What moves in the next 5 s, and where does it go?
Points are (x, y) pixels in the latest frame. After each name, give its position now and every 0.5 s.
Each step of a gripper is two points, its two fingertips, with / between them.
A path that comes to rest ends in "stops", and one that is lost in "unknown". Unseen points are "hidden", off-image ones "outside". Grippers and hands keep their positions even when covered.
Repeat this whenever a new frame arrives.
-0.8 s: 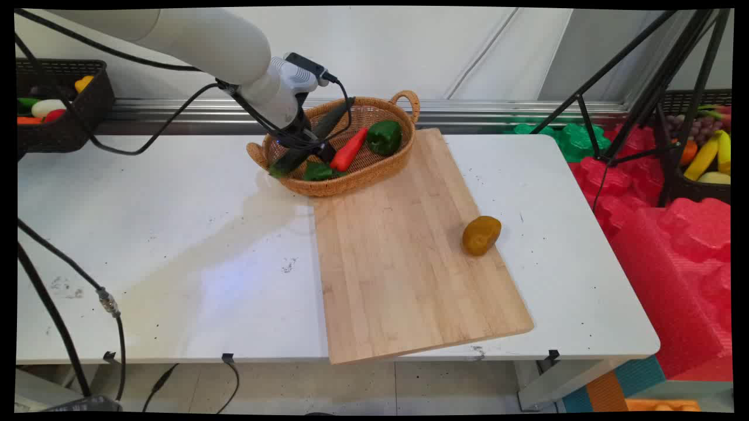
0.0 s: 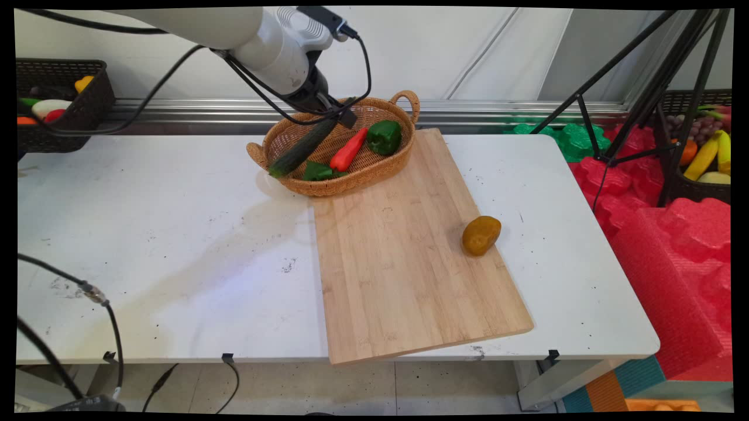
brown potato: (481, 235) (481, 235) (481, 235) (481, 235) (481, 235) (481, 235) (481, 235) (483, 230) (474, 199) (433, 147) (369, 116)
robot gripper: (351, 124)/(338, 111) (386, 154)/(372, 137) (420, 185)/(405, 164) (460, 210)/(444, 188) (485, 234)/(470, 211) (497, 248)/(481, 224) (497, 253)/(483, 228) (494, 246)/(482, 225) (485, 215)/(472, 194) (441, 160)/(429, 141) (375, 128)/(365, 111)

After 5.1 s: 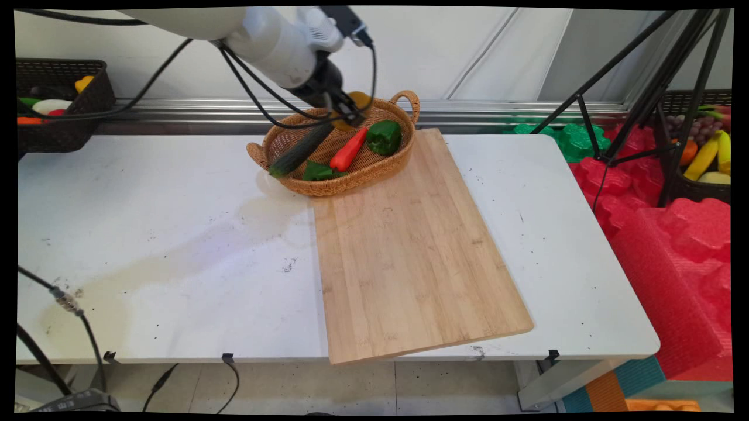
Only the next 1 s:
brown potato: (352, 110) (306, 112) (295, 122)
robot gripper: (358, 122)/(348, 105) (315, 122)/(306, 107) (303, 130)/(294, 117)

